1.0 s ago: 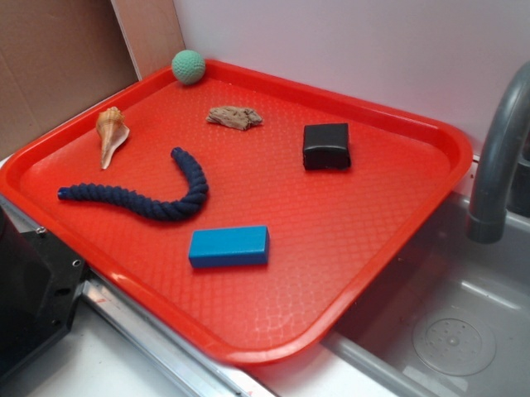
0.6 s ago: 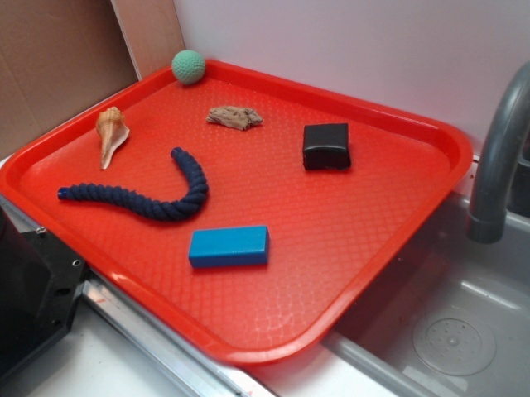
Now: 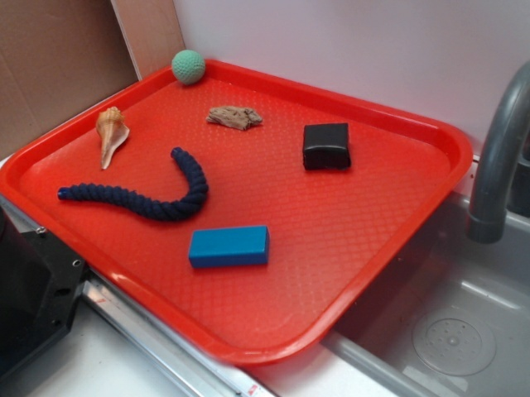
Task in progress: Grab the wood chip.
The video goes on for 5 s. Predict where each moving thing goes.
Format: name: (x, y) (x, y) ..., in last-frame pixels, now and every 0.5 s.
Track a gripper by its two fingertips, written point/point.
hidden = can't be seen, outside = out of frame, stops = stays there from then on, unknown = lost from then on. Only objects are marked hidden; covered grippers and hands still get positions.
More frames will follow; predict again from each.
brown wood chip: (234, 117) (234, 117) (234, 117) (234, 117) (234, 117) (234, 117) (234, 117) (234, 117) (234, 117) (228, 110) (221, 103)
black robot gripper: outside outside (133, 60)/(189, 22) (152, 48)/(203, 14) (184, 27)/(226, 0) (180, 87)/(213, 52) (201, 114)/(226, 80) (221, 128)/(244, 97) (220, 136)/(243, 105) (217, 129)/(233, 104) (213, 122)/(223, 103)

